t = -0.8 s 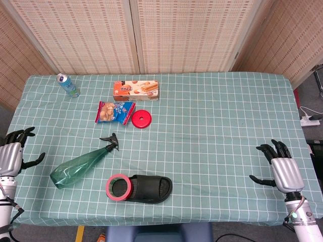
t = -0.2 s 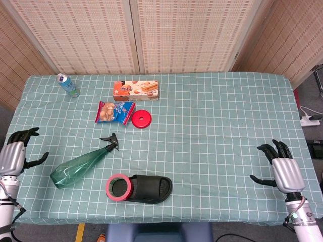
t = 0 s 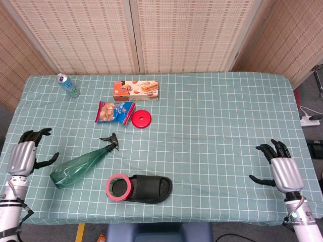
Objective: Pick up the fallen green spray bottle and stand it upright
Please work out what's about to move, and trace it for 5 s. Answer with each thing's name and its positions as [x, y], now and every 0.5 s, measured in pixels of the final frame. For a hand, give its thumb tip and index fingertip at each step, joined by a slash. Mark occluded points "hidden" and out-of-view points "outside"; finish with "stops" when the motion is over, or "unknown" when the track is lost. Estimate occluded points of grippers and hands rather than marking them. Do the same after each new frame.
green spray bottle: [82, 164] [82, 164] [82, 164] [82, 164] [82, 164] [83, 164] [81, 164] [78, 160] [68, 142] [57, 123] [59, 115]
left robot hand: [58, 153]/[51, 129] [94, 165]/[96, 139] [105, 156]/[111, 138] [101, 159]/[103, 138] [96, 157]/[93, 138] [101, 158]/[98, 146] [99, 156]/[97, 142] [98, 154]/[95, 140] [86, 139]/[80, 122] [67, 121]/[59, 108] [59, 111]/[49, 103]

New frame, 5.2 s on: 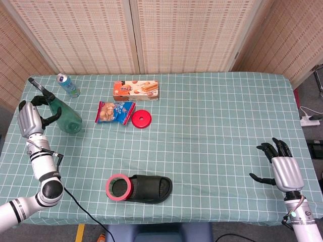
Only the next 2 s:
green spray bottle: [63, 113] [70, 115] [74, 119] stops
left robot hand: [60, 107]/[48, 100] [68, 111]/[56, 104] [70, 116]/[59, 108] [77, 120]/[59, 103] [72, 121]/[55, 106]

